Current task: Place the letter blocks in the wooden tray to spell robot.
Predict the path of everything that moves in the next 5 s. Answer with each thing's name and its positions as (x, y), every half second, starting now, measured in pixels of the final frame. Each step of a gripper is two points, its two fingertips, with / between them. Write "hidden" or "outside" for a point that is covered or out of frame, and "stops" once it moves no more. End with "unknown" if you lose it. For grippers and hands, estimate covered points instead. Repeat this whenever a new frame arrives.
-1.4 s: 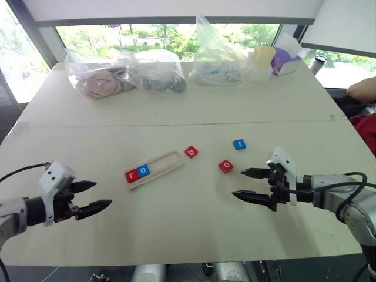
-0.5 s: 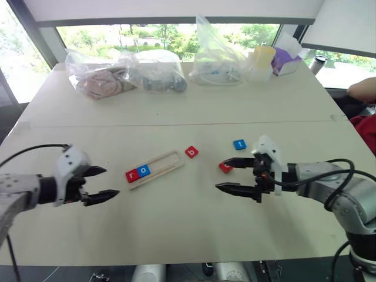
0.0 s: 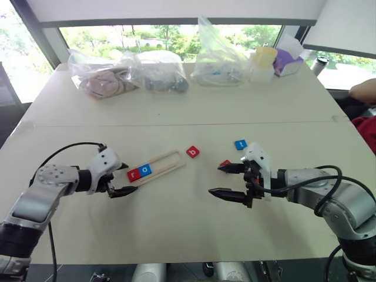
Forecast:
wooden tray: (156, 169) (163, 173) (170, 178) (173, 181) (166, 181) stops
red letter r block: (134, 175) (140, 176) (147, 178) (149, 179) (143, 180) stops
blue letter o block: (145, 170) (152, 173) (159, 176) (162, 178) (156, 180) stops
red letter b block: (193, 152) (193, 152) (194, 152) (193, 152) (187, 152) (211, 158) (243, 166) (249, 174) (249, 175) (249, 175) (231, 173)
red letter o block: (227, 166) (227, 166) (227, 166) (227, 166) hidden hidden (219, 164) stops
blue letter t block: (240, 145) (241, 145) (241, 145) (240, 144) (234, 143) stops
left gripper: (129, 166)/(139, 187) (137, 167)/(143, 189) (146, 168)/(146, 191) (147, 167)/(145, 192) (126, 167)/(129, 191) (133, 157)/(140, 180) (148, 146)/(158, 167) (153, 145)/(164, 167) (151, 158)/(160, 183) (148, 171)/(156, 198) (139, 177)/(147, 203)
right gripper: (217, 168)/(208, 190) (219, 166)/(209, 188) (221, 165)/(210, 186) (216, 161)/(204, 180) (189, 147)/(179, 162) (212, 152)/(202, 163) (246, 161)/(236, 169) (253, 169)/(244, 177) (250, 168)/(245, 184) (247, 168)/(246, 190) (228, 166)/(229, 184)

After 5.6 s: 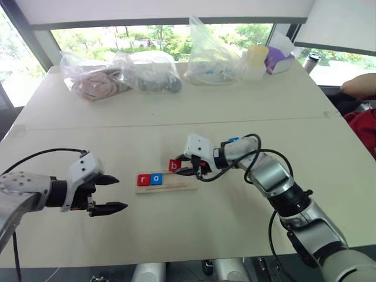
red letter b block: (175, 166) (167, 177) (166, 178) (168, 178) (164, 177) (164, 177) (165, 177) (162, 179) stops
red letter o block: hidden hidden hidden (222, 164) (217, 163) (224, 165) (233, 168) (236, 170) (236, 170) (237, 170) (197, 162)
left gripper: (119, 181)/(128, 205) (125, 182)/(136, 204) (125, 180)/(136, 202) (135, 163)/(148, 186) (149, 154)/(161, 176) (153, 154)/(163, 176) (156, 153)/(165, 176) (159, 152)/(166, 175) (160, 175)/(161, 206) (149, 180)/(154, 211) (130, 177)/(136, 204)
right gripper: (175, 159)/(174, 172) (167, 170)/(166, 183) (164, 165)/(161, 193) (189, 130)/(180, 153) (217, 157)/(203, 168) (227, 160)/(215, 168) (238, 163)/(227, 168) (258, 142)/(233, 146) (245, 159)/(241, 183) (230, 160)/(231, 177) (193, 156)/(192, 170)

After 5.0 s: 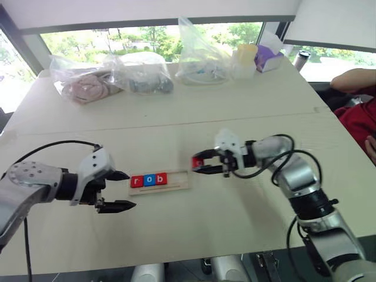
red letter o block: (197, 162) (174, 177) (173, 177) (174, 177) (172, 177) (172, 177) (173, 177) stops
blue letter t block: hidden (228, 141) (227, 140) (228, 140) (226, 140) (226, 140) (238, 155) (228, 170) (229, 172) (216, 167) (199, 163)
left gripper: (130, 177)/(136, 204) (132, 173)/(141, 198) (133, 170)/(143, 195) (135, 169)/(145, 193) (141, 159)/(150, 184) (145, 157)/(153, 181) (153, 148)/(163, 173) (172, 156)/(177, 183) (169, 172)/(169, 203) (158, 173)/(160, 204) (143, 169)/(147, 198)
right gripper: (193, 156)/(192, 170) (169, 170)/(169, 184) (170, 164)/(167, 180) (184, 140)/(177, 162) (221, 140)/(213, 150) (230, 137)/(220, 143) (241, 150)/(230, 153) (237, 159)/(210, 164) (236, 147)/(229, 173) (222, 153)/(218, 175) (202, 154)/(199, 170)

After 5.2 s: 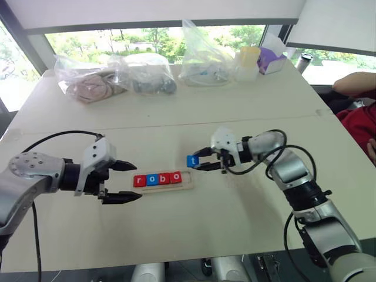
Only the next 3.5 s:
wooden tray: (163, 181) (161, 182) (161, 182) (159, 182) (157, 183) (155, 183) stops
red letter r block: (139, 181) (138, 182) (137, 182) (135, 182) (133, 183) (131, 183) stops
blue letter o block: (152, 180) (151, 180) (150, 180) (148, 181) (145, 181) (143, 181) (142, 181) (140, 182)
red letter b block: (164, 179) (163, 179) (162, 179) (160, 179) (157, 180) (155, 180) (154, 180) (152, 180)
red letter o block: (176, 177) (174, 178) (174, 178) (172, 178) (169, 178) (167, 179) (165, 179) (163, 179)
blue letter t block: (193, 161) (190, 170) (186, 174) (183, 175) (180, 177) (178, 177) (177, 178) (175, 179)
left gripper: (137, 168)/(142, 196) (141, 166)/(147, 193) (144, 163)/(151, 189) (145, 161)/(153, 188) stops
right gripper: (194, 154)/(192, 168) (190, 164)/(189, 177) (186, 167)/(186, 180) (183, 165)/(182, 183) (179, 162)/(178, 185) (184, 155)/(179, 180) (191, 149)/(183, 173) (188, 153)/(182, 177)

